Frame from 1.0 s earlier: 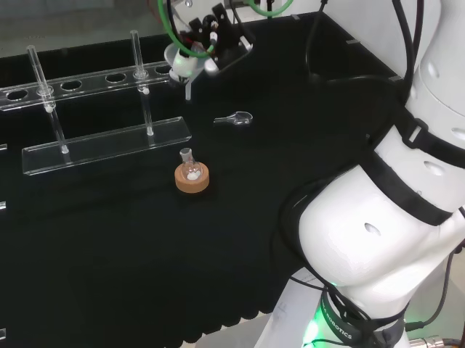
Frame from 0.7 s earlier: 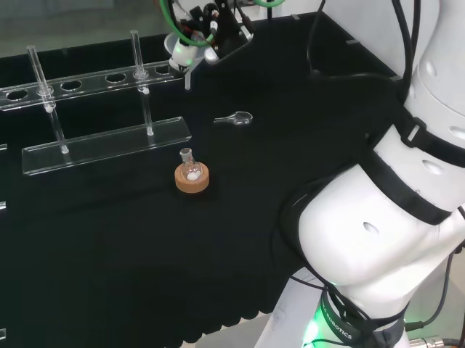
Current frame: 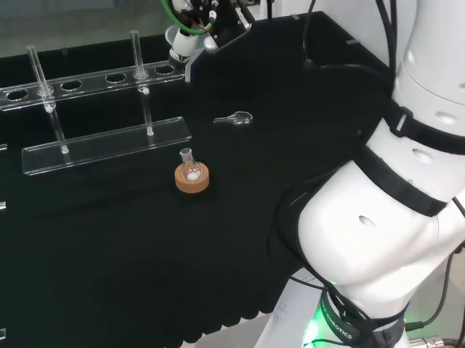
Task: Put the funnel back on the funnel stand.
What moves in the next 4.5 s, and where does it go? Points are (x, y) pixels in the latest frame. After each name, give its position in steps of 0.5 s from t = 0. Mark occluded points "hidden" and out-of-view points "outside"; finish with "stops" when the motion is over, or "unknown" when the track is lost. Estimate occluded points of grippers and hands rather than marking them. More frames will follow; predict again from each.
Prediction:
translucent plastic funnel: (185, 47) (169, 34) (166, 34) (167, 37) (167, 41) (164, 51) (163, 61) stops
robot's hand: (191, 43) (175, 30) (171, 30) (170, 28) (173, 36) (168, 46) (169, 54) (157, 50) (165, 34) (189, 21)

